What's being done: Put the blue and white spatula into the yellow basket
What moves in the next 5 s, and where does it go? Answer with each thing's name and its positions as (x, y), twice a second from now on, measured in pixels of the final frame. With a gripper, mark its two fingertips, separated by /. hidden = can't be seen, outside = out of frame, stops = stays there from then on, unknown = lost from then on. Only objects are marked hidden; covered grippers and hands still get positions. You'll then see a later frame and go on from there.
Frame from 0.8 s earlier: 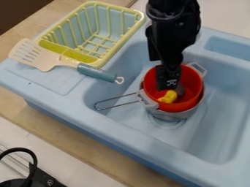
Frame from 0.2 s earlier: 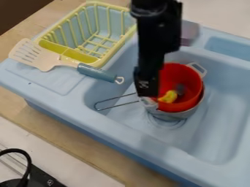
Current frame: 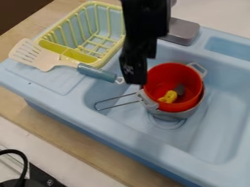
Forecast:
blue and white spatula: (64, 62) (64, 62) (64, 62) (64, 62) (64, 62) (59, 69) (52, 62) (45, 55) (48, 35) (63, 28) (85, 31)
black robot gripper: (137, 83)/(148, 57) (111, 69)/(120, 41) (90, 70)/(102, 42) (91, 82)/(104, 55) (94, 84)/(106, 59) (97, 73)/(100, 57) (91, 63)/(92, 49) (85, 53)/(84, 41) (89, 28)/(86, 18) (101, 16)/(94, 8) (116, 15)/(106, 7)

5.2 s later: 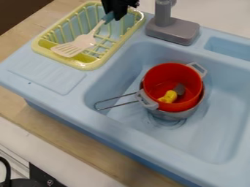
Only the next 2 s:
blue and white spatula: (91, 34) (96, 32) stops
black robot gripper: (119, 19)/(109, 12) (124, 19)/(110, 11) (123, 30)/(100, 20) (121, 26)/(101, 10) (111, 26)/(91, 10)

